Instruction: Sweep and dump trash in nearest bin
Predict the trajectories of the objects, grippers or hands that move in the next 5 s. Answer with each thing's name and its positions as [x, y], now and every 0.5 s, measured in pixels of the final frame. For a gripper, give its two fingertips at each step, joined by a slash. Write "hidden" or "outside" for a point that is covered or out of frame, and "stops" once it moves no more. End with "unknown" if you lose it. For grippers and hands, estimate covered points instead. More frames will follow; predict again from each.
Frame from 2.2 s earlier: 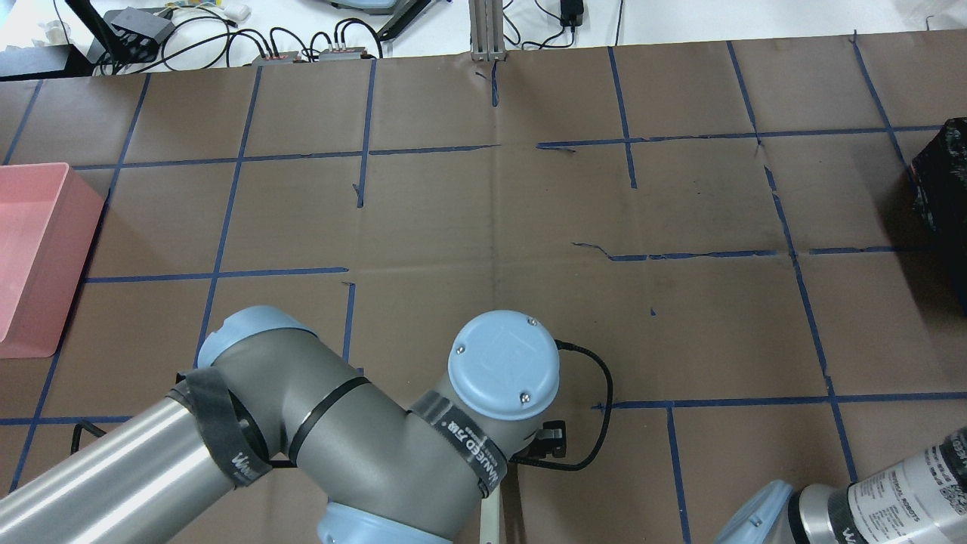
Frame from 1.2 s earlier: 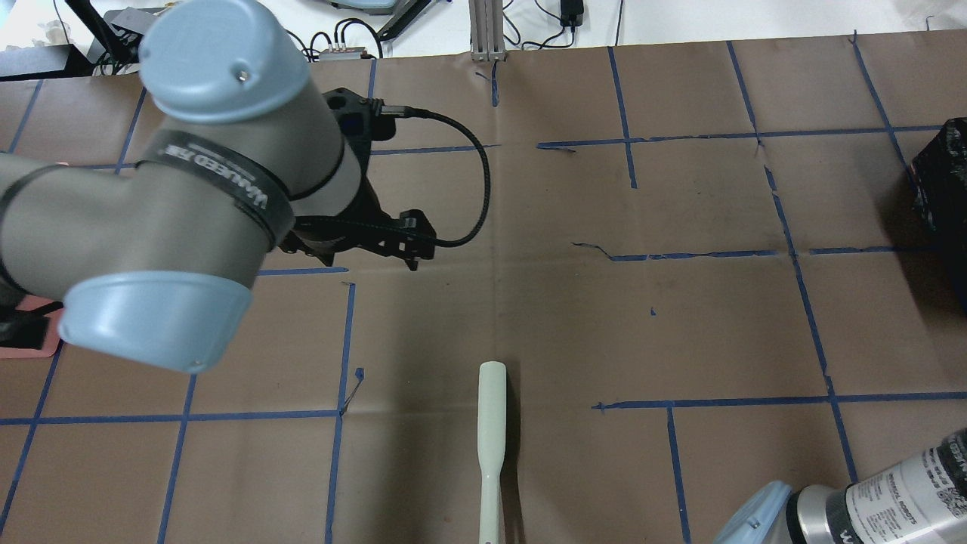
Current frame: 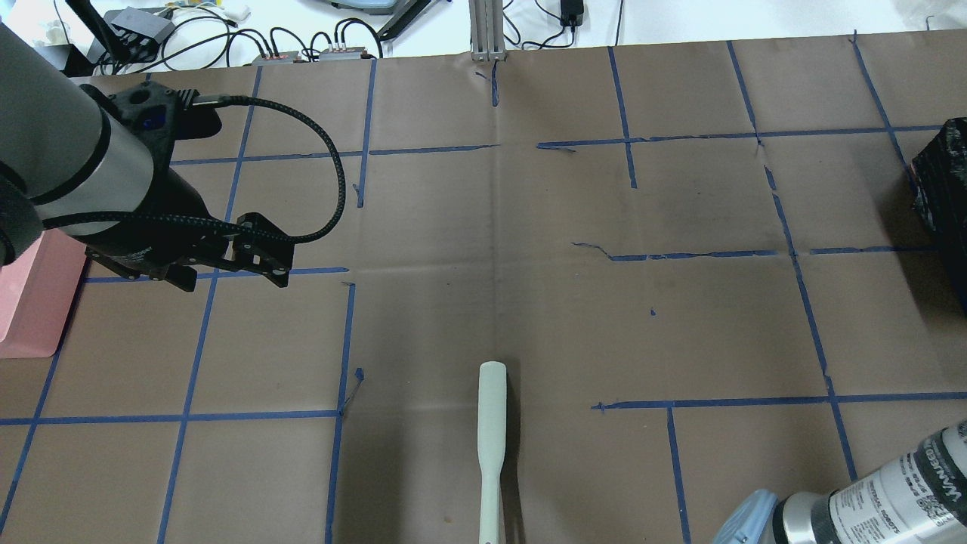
pale green dustpan: hidden hidden hidden hidden hidden hidden hidden hidden hidden [894, 144] [800, 128]
robot's left gripper: [199, 282]/[283, 278] [205, 260]/[286, 266] [201, 260]/[284, 267] [173, 256]/[260, 265] [189, 262]/[271, 271] [197, 277]/[278, 286] [199, 278]/[279, 287] [203, 280]/[283, 288] [208, 282]/[287, 289] [209, 277]/[288, 282] [203, 249]/[284, 255]
robot's right gripper: outside outside outside outside outside outside outside outside outside outside [877, 190]/[894, 173]

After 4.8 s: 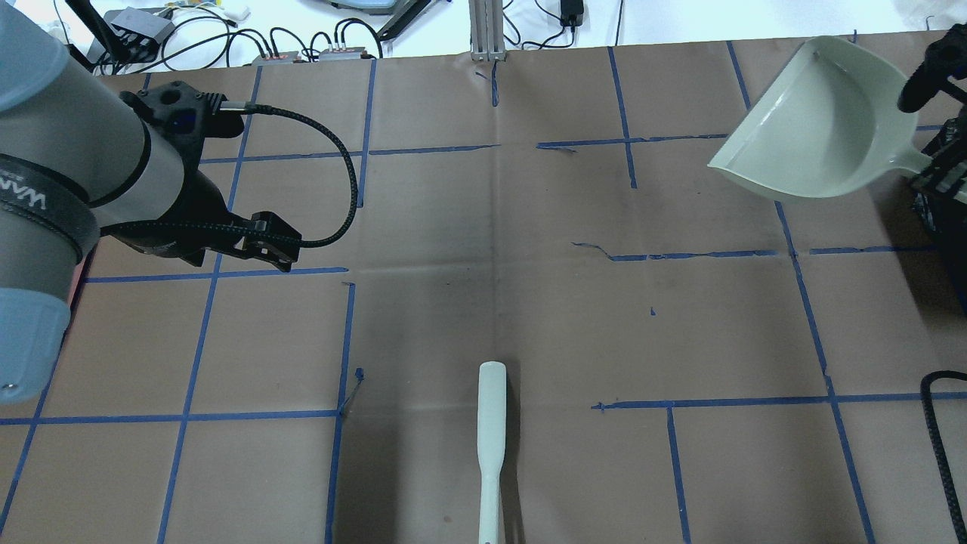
pale green dustpan: [831, 125] [743, 132] [649, 142] [559, 160] [512, 177] [501, 189] [490, 200] stops
robot's left gripper: [206, 258]/[286, 263] [200, 220]/[282, 226] [214, 221]/[297, 219] [226, 227]/[308, 222] [231, 229]/[312, 224] stops
robot's right gripper: [920, 187]/[936, 168] [800, 197]/[820, 185] [683, 203]/[704, 196] [586, 209]/[607, 205] [514, 232]/[535, 229] [498, 249]/[518, 248] [483, 247]/[502, 246] [479, 248]/[498, 247] [480, 241]/[499, 240] [475, 235]/[503, 234] [465, 223]/[519, 224]

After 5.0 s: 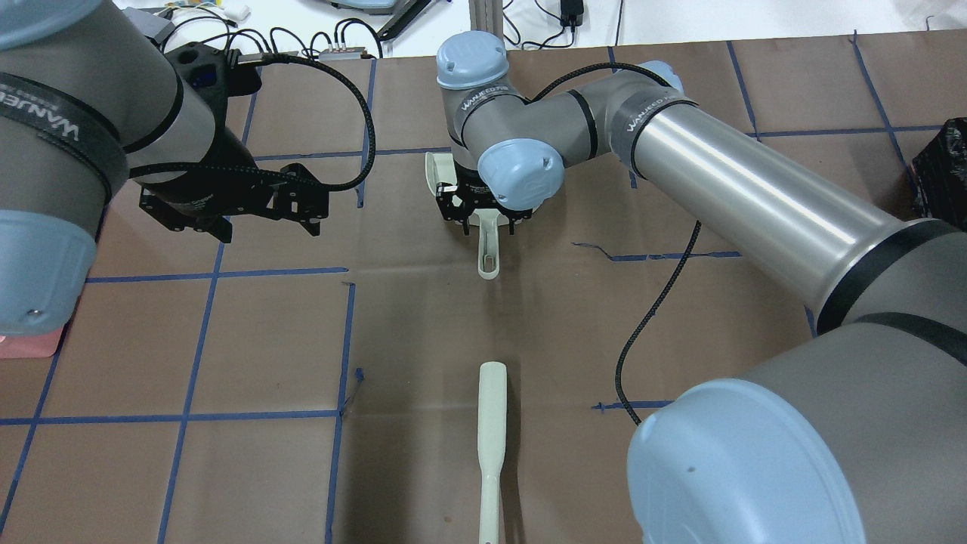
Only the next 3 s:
robot's left gripper: [233, 234]/[314, 228] [233, 234]/[314, 227] [253, 242]/[333, 240] [270, 233]/[350, 237] [266, 198]/[348, 201] [268, 187]/[349, 189] [268, 191]/[349, 189]
robot's right gripper: [464, 225]/[518, 225] [475, 211]/[535, 209] [536, 196]/[603, 187] [634, 215]/[707, 203] [688, 203]/[770, 192] stops

